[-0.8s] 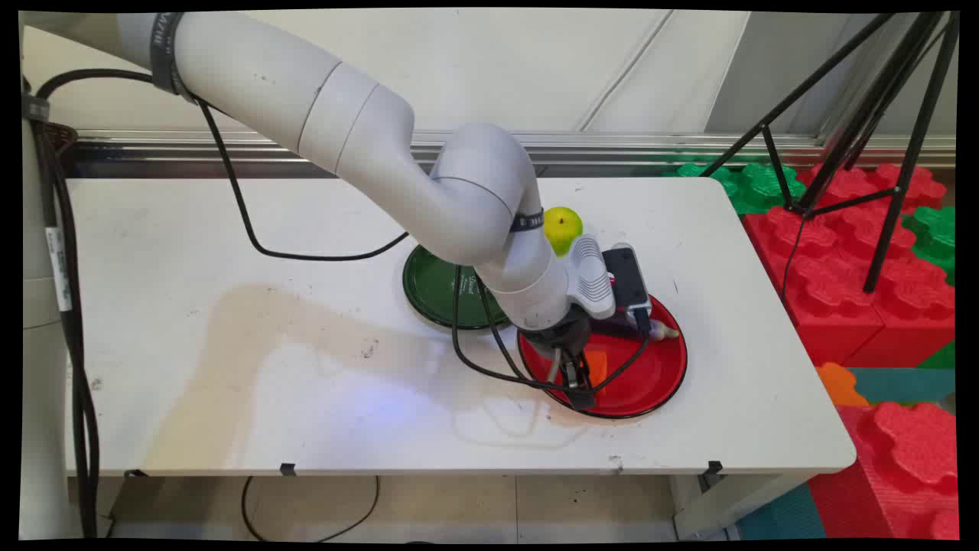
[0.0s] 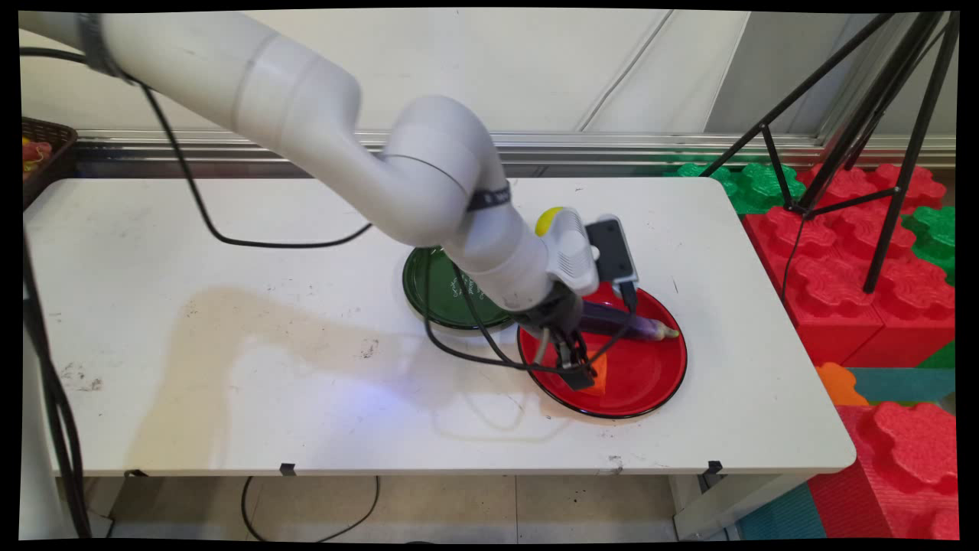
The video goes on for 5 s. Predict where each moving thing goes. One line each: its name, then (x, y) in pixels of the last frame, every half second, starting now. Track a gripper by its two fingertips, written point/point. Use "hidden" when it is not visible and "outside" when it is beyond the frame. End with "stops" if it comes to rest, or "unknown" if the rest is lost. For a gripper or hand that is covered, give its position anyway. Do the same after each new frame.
purple eggplant: (609, 321) (609, 321) (609, 321) (609, 321) (609, 321) (609, 321) (609, 321) (609, 321) (605, 311) (600, 291) (589, 263)
robot gripper: (586, 384)/(575, 334) (581, 353)/(569, 306) (576, 322)/(562, 278) (580, 310)/(566, 266) (591, 316)/(577, 269) (591, 325)/(579, 278) (589, 333)/(580, 289) (586, 336)/(582, 300) (581, 324)/(579, 297) (574, 304)/(572, 280) (557, 277)/(557, 252)

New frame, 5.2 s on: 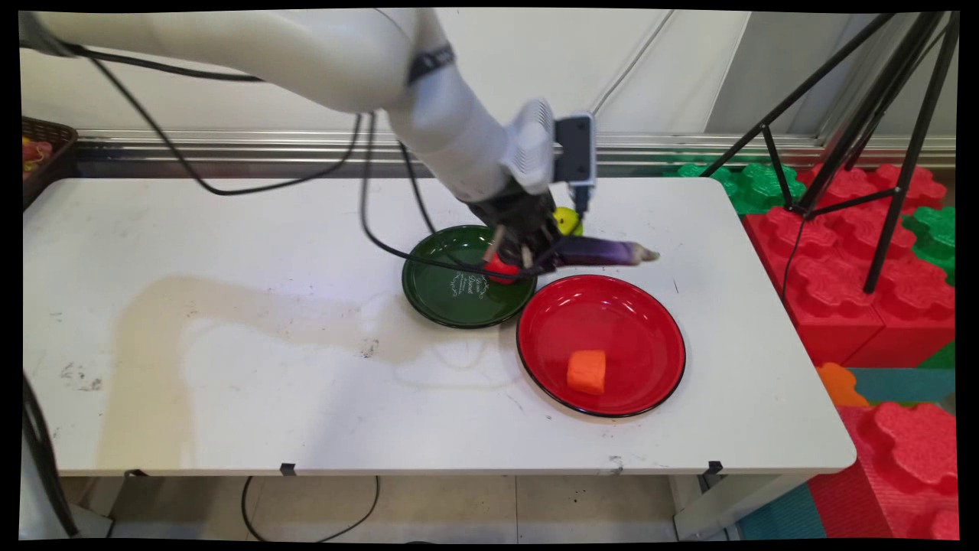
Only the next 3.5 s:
purple eggplant: (580, 251) (522, 242) (433, 289) (398, 322) (401, 352) (417, 357) (425, 358) (426, 356)
robot gripper: (545, 265)/(546, 239) (480, 255)/(487, 227) (392, 297)/(407, 271) (358, 322)/(377, 300) (366, 350)/(384, 329) (386, 357)/(402, 335) (394, 361)/(411, 339) (392, 369)/(416, 334)

